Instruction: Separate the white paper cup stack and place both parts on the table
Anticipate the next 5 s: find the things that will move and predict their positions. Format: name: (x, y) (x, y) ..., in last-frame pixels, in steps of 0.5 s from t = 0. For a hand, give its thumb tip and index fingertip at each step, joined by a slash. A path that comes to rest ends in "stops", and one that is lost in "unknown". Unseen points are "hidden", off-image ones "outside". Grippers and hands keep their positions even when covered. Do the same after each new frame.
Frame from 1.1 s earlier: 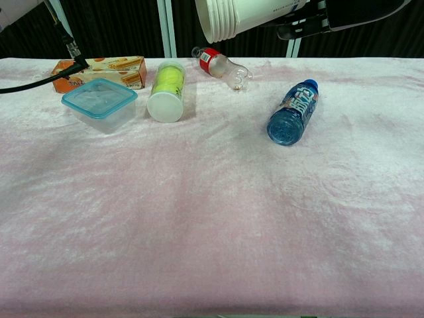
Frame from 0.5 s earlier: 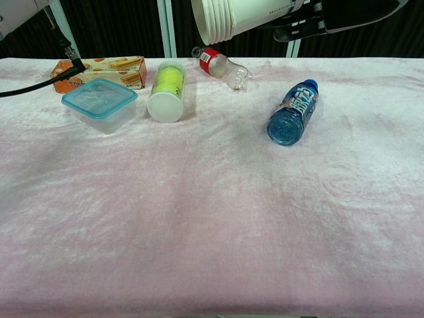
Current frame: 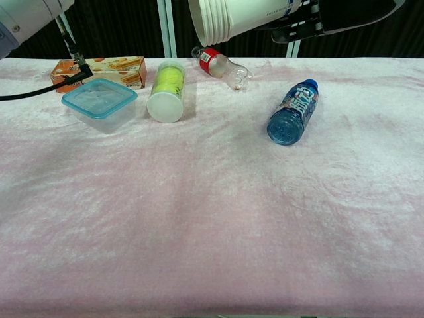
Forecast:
white paper cup stack, inner part: (238, 9) (243, 9) (239, 13) (218, 18) (168, 20) (69, 74) (32, 123) (36, 142) (40, 148) (42, 153) (42, 153)
white paper cup stack, outer part: (256, 7) (260, 7) (266, 10) (279, 13) (304, 21) (353, 62) (358, 127) (347, 161) (353, 168) stops
left robot hand: outside outside outside outside outside (32, 62)/(44, 58) (21, 97)/(29, 95) (30, 118)/(36, 116) (44, 122)/(49, 123) (46, 120)/(63, 106) (41, 103)/(68, 79)
right robot hand: (267, 0)/(252, 24) (271, 0)/(256, 24) (279, 0)/(262, 27) (292, 0)/(276, 29) (312, 0)/(301, 30) (355, 59)/(342, 46) (359, 138)/(339, 113) (349, 173)/(328, 150) (355, 180)/(333, 157) (372, 179)/(331, 132) (391, 176)/(343, 111)

